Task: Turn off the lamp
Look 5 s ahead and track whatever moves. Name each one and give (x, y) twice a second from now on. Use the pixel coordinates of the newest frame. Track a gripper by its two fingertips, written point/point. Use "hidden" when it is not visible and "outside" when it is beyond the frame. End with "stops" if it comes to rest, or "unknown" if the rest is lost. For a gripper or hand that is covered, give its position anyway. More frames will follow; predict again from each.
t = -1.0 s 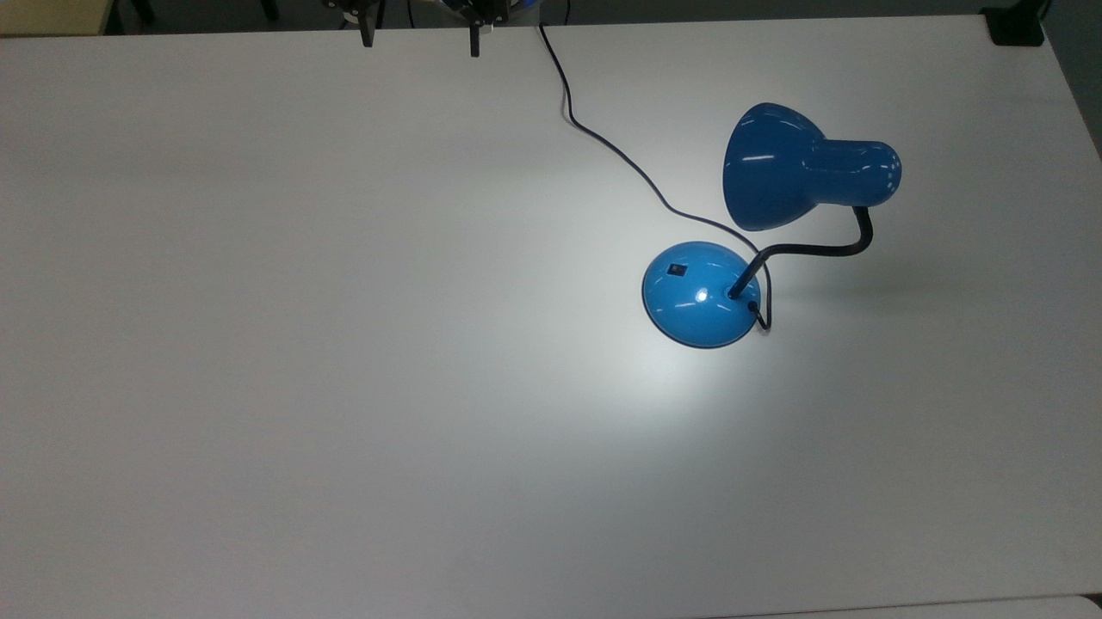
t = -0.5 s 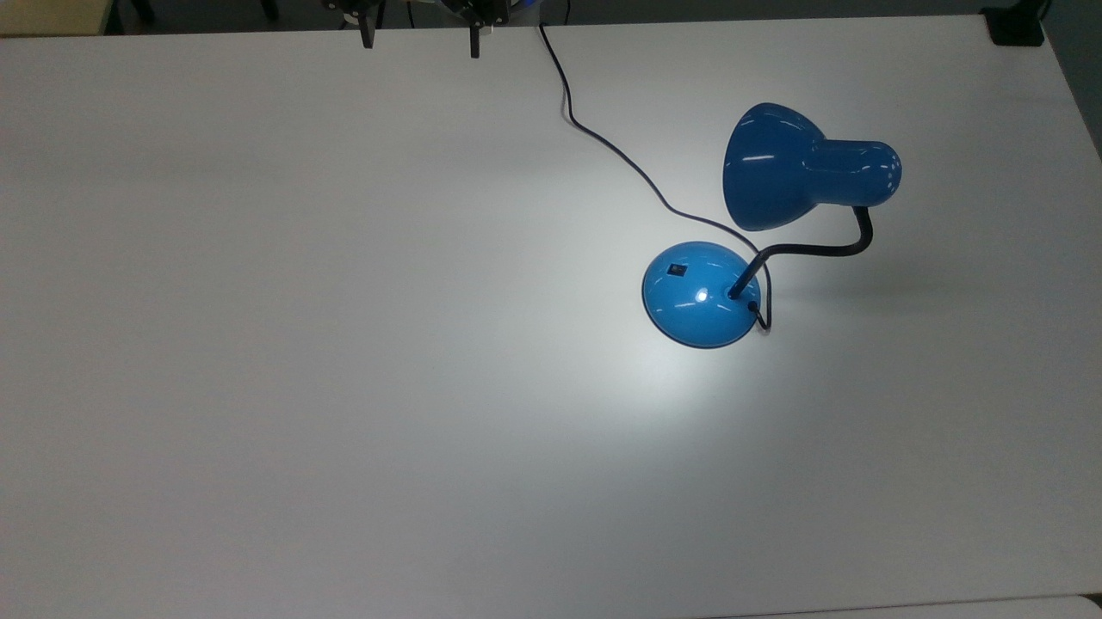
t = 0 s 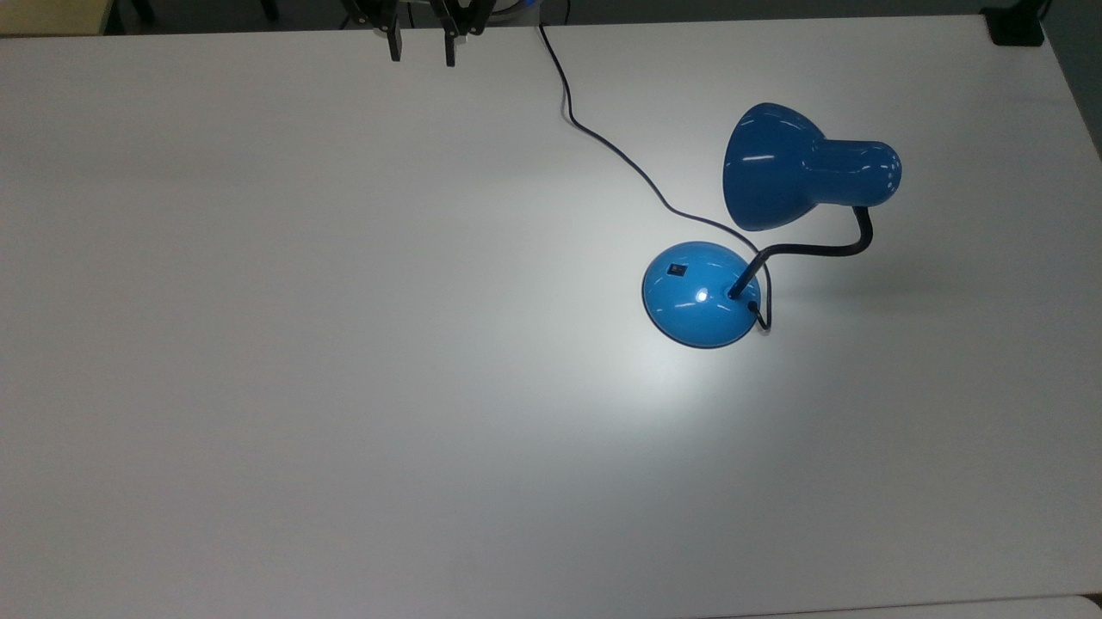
gripper: (401, 56)/(454, 61) (428, 61)/(429, 61) (453, 87)/(454, 87) (566, 186)/(567, 186) (620, 232)/(621, 232) (657, 259)/(658, 259) (665, 271)/(665, 270) (663, 274)/(664, 273) (667, 273)/(667, 273) (662, 274)/(663, 274) (679, 267)/(679, 266)

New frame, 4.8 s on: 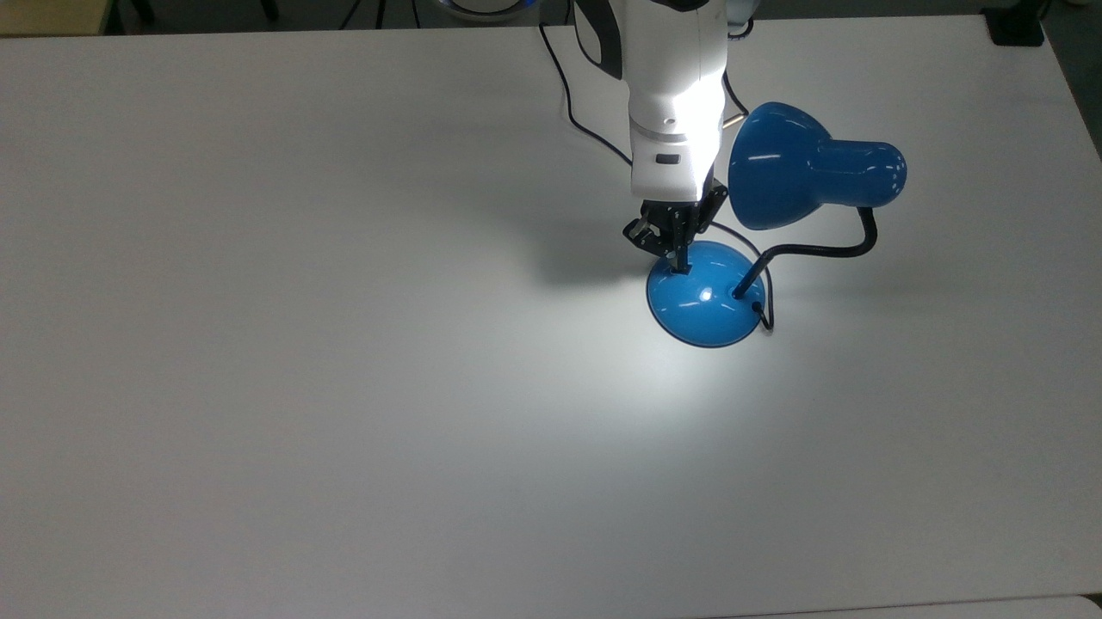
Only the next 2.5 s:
gripper: (677, 267)/(678, 267) (677, 268)/(677, 268) (674, 269)/(675, 269) (624, 259)/(625, 259) (519, 209)/(520, 209) (421, 98)/(424, 98)

